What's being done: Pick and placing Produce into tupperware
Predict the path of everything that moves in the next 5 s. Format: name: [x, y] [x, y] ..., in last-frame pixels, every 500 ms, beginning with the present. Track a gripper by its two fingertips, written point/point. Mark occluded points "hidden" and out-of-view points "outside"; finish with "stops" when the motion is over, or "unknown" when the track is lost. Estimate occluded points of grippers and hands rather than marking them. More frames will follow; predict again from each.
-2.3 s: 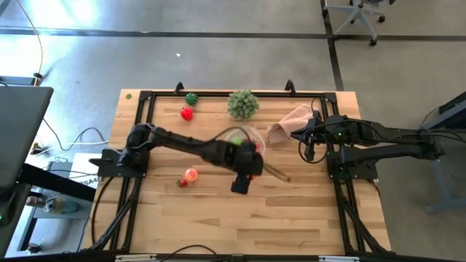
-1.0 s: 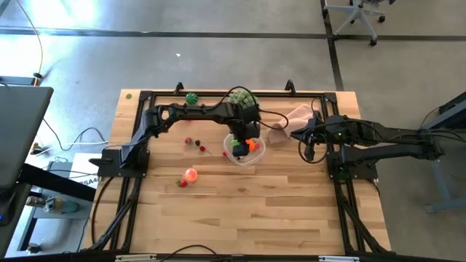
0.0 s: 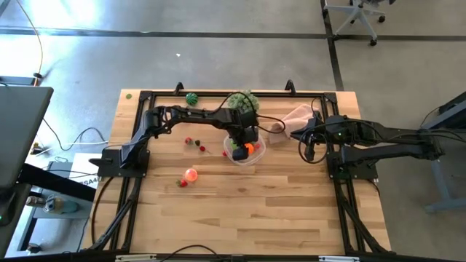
robot's left gripper: [248, 147]/[248, 155] [249, 146]/[248, 157] [252, 142]/[252, 153] [242, 143]/[241, 154] [223, 150]/[225, 162] [200, 159]/[209, 165] [188, 166]/[198, 170] [183, 165]/[194, 170] [189, 165]/[199, 170] [186, 167]/[197, 171] [186, 170]/[196, 174]

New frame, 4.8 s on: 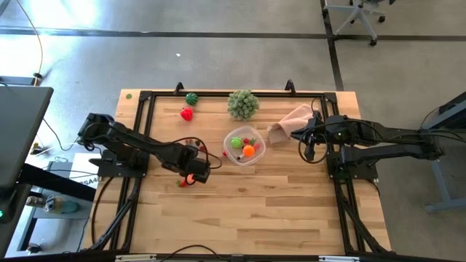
robot's left gripper: [185, 170]/[196, 174] [185, 172]/[196, 176] [187, 175]/[197, 179] [188, 175]/[199, 180] [187, 175]/[200, 180] [188, 175]/[199, 180] [188, 175]/[198, 179] [188, 175]/[198, 179] [188, 174]/[198, 178] [195, 165]/[205, 170] [223, 142]/[231, 149]

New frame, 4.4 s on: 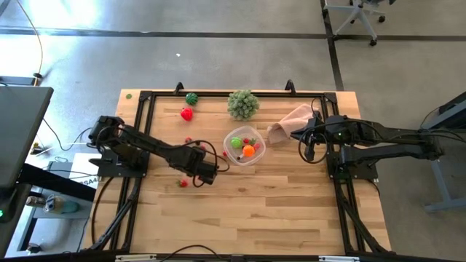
light green toy fruit: [236, 143] hidden hidden hidden hidden hidden [248, 136] stops
robot's left gripper: [192, 168]/[202, 173] [217, 146]/[226, 152] [233, 141]/[240, 147] [235, 144]/[241, 151] [235, 146]/[241, 153] [234, 145]/[241, 155] [238, 143]/[244, 151] [219, 148]/[225, 155] [198, 154]/[205, 160] [192, 170]/[199, 177] [191, 182]/[198, 189]

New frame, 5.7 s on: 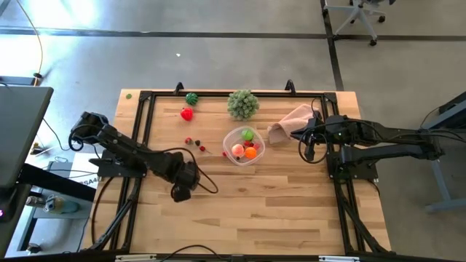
robot's left gripper: [184, 175]/[186, 184] [184, 176]/[185, 185] [184, 177]/[184, 186] [183, 179]/[184, 188] [184, 178]/[185, 187] [184, 178]/[185, 187] [185, 179]/[186, 185] [185, 179]/[186, 185] [185, 178]/[186, 184] [197, 165]/[199, 171] [228, 135]/[229, 142]

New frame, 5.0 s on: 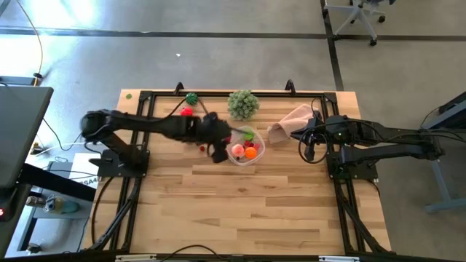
small red strawberry: [226, 138] [236, 132] [237, 137] stops
robot's left gripper: [228, 135]/[229, 142] [237, 132]/[239, 137] [238, 135]/[240, 140] [238, 136]/[240, 142] [238, 136]/[239, 142] [238, 136]/[240, 142] [237, 134]/[239, 144] [238, 133]/[240, 141] [218, 141]/[220, 148] [219, 151]/[221, 157] [219, 151]/[221, 158]

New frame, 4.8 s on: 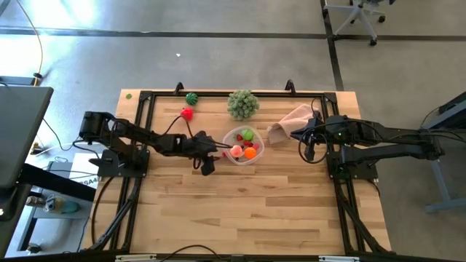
robot's left gripper: [218, 152]/[220, 158] [220, 153]/[222, 159] [223, 152]/[225, 159] [224, 154]/[225, 160] [225, 154]/[226, 161] [227, 157]/[228, 163] [228, 157]/[228, 163] [227, 157]/[228, 163] [228, 158]/[228, 162] [225, 161]/[226, 165] [223, 163]/[223, 167]

